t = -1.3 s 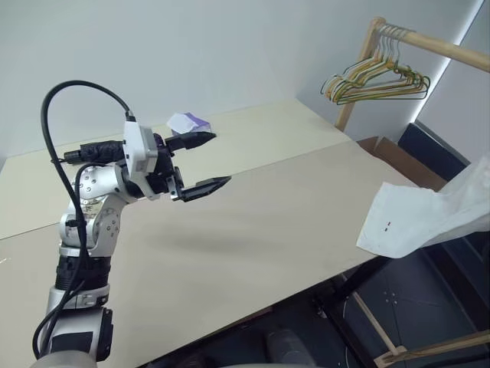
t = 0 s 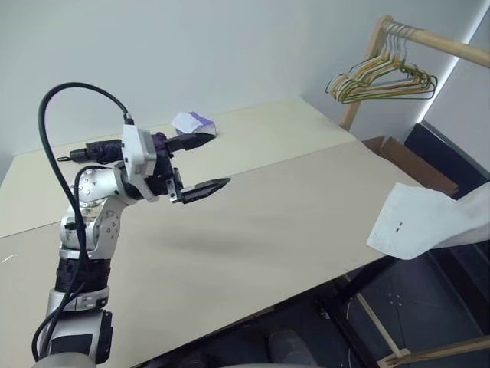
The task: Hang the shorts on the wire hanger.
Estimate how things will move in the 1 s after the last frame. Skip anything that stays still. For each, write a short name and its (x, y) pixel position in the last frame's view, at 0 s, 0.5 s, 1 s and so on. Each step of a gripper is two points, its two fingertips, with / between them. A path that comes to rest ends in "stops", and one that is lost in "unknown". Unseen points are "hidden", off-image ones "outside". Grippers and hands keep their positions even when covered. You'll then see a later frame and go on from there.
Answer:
white shorts: (435, 221) (438, 226) (451, 238)
left gripper: (215, 136)/(230, 179) (213, 126)/(229, 169) (184, 145)/(204, 181)
right gripper: outside (461, 105)/(482, 109) (353, 138)/(370, 143)

